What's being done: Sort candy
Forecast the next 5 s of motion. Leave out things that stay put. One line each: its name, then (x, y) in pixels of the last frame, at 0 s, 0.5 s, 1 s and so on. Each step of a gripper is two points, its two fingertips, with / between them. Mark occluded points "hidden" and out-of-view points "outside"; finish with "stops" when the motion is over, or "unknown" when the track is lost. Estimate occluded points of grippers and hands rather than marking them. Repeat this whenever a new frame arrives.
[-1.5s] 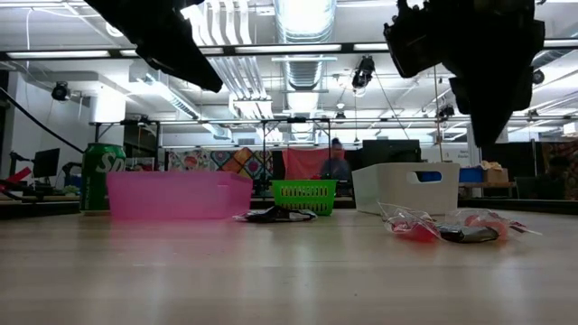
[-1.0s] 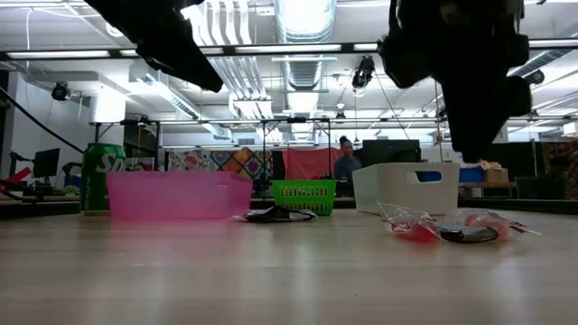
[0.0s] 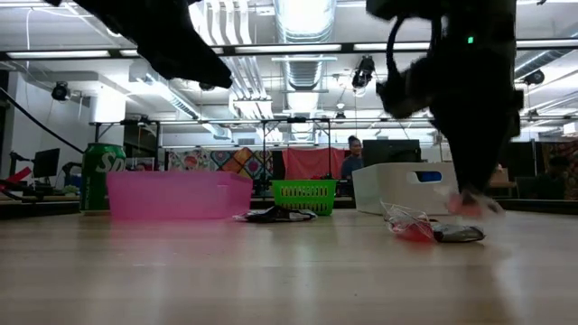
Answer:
pink candy in clear wrapper: (468, 204) (394, 139) (319, 73) (259, 25) (251, 48) (243, 70) (217, 111) (185, 151) hidden hidden hidden
robot's left gripper: (228, 84)/(227, 78) (236, 69)/(233, 58) (250, 57)/(240, 41) (265, 41)/(251, 22) (266, 43)/(259, 32) (260, 53)/(260, 52) (197, 118)/(197, 118) (175, 152)/(176, 153) (169, 164)/(172, 166) (146, 112)/(149, 108) outside
robot's right gripper: (473, 203)/(473, 203) (351, 107)/(351, 108) (256, 27)/(256, 27) (269, 45)/(269, 45) (270, 49)/(270, 49) (273, 44)/(273, 45) (287, 61)/(296, 64) (286, 62)/(294, 65) (286, 62)/(293, 66) (286, 63)/(293, 65) (278, 56)/(284, 59)

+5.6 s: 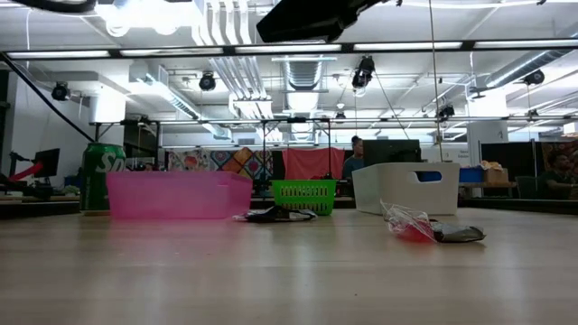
red KitKat bar: hidden hidden hidden hidden hidden (184, 7) (208, 31) (232, 45) (248, 53) (264, 81) (281, 132)
robot's left gripper: outside outside outside outside outside outside outside (228, 28)/(228, 28) (246, 19)/(246, 19) (247, 42)/(246, 37) (208, 62)/(207, 59)
robot's right gripper: (263, 31)/(266, 38) (263, 30)/(266, 36) (263, 32)/(266, 39) (274, 48)/(276, 53) (286, 7)/(279, 22) (297, 15)/(288, 30) (296, 24)/(288, 39) (267, 17)/(262, 34) (259, 24)/(255, 37) (257, 38)/(256, 40) (291, 120)/(291, 120)

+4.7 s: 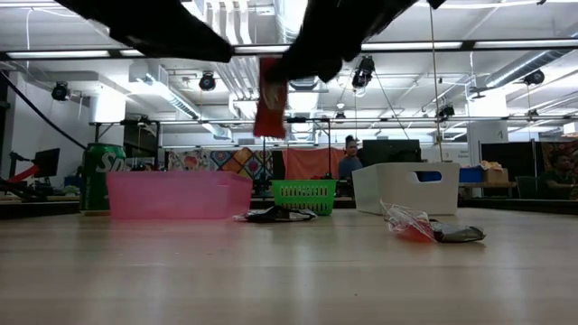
red KitKat bar: (272, 97) (287, 155) (292, 181) (288, 179) hidden hidden hidden hidden hidden hidden hidden
robot's left gripper: (231, 54)/(230, 49) (207, 62)/(206, 60) (207, 63)/(206, 60) (207, 64)/(206, 60) (206, 64)/(206, 60) (213, 85)/(214, 82) (239, 123)/(243, 124) (262, 190)/(270, 198) (263, 207)/(270, 214) (271, 208)/(272, 208) (287, 183)/(287, 183)
robot's right gripper: (270, 77)/(270, 78) (298, 139)/(298, 139) (290, 168)/(294, 171) (287, 158)/(295, 162) (291, 149)/(298, 153) (311, 105)/(315, 113) (377, 96)/(376, 110) (425, 114)/(417, 128) (421, 126)/(419, 135) (376, 127)/(374, 132) (319, 146)/(322, 145)

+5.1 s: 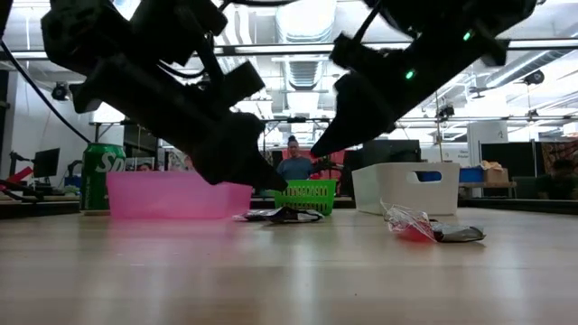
dark wrapped chocolate bar: (295, 215) (294, 216) (292, 217) (288, 218) (284, 219) (277, 219) (269, 218) (266, 218) (264, 217) (260, 213) (267, 163)
robot's left gripper: (284, 185)/(284, 185) (273, 197)/(273, 197) (273, 214)/(273, 214) (258, 234)/(258, 234) (257, 229)/(257, 229) (240, 209)/(240, 209) (224, 181)/(224, 181) (210, 145)/(210, 145) (205, 92)/(205, 92) (206, 85)/(206, 85) (203, 83)/(203, 83)
robot's right gripper: (315, 153)/(321, 150) (292, 192)/(301, 190) (295, 214)/(304, 212) (302, 215)/(311, 211) (306, 198)/(312, 193) (297, 196)/(296, 193) (284, 208)/(282, 205) (279, 226)/(278, 222) (273, 220)/(272, 217) (268, 215)/(268, 215) (271, 165)/(271, 165)

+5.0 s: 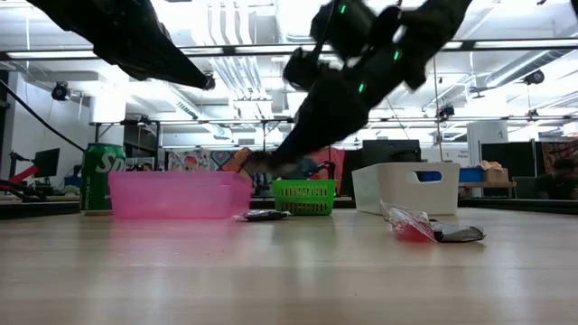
dark wrapped chocolate bar: (267, 163) (367, 133) hidden hidden hidden hidden hidden hidden hidden hidden hidden
dark wrapped chocolate bar: (262, 216) (262, 216) (262, 216) (262, 216) (262, 216) (262, 216) (262, 216) (264, 216) (273, 218) stops
robot's left gripper: (203, 83)/(203, 83) (204, 80)/(204, 80) (206, 78)/(206, 78) (215, 71)/(215, 71) (243, 63)/(243, 63) (281, 153)/(281, 153) (273, 189)/(276, 191) (269, 205)/(272, 207) (279, 212)/(281, 213) (273, 200)/(271, 203) (270, 214)/(259, 227)
robot's right gripper: (271, 165)/(271, 165) (367, 128)/(367, 128) (382, 160)/(384, 159) (371, 141)/(377, 143) (372, 98)/(375, 105) (380, 82)/(381, 89) (378, 79)/(380, 85) (379, 82)/(380, 88) (379, 82)/(380, 88) (381, 85)/(381, 90) (378, 90)/(379, 95)

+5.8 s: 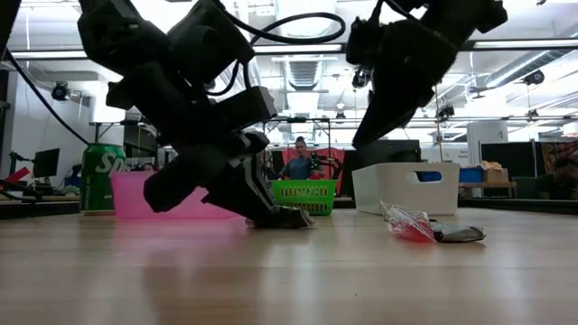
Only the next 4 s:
dark wrapped chocolate bar: (282, 218) (310, 172) (323, 136) (325, 128) (348, 129) (366, 130) hidden hidden hidden
robot's left gripper: (273, 226)/(272, 227) (310, 165)/(310, 165) (328, 129)/(328, 129) (327, 129)/(328, 127) (296, 115)/(295, 108) (246, 77)/(247, 68) (249, 84)/(250, 77) (250, 108)/(252, 102) (262, 117)/(263, 110)
robot's right gripper: (358, 142)/(357, 145) (341, 138)/(339, 139) (341, 136)/(337, 137) (332, 129)/(332, 129) (352, 141)/(351, 140) (379, 129)/(380, 129) (396, 167)/(400, 165) (381, 135)/(386, 137) (401, 91)/(402, 102)

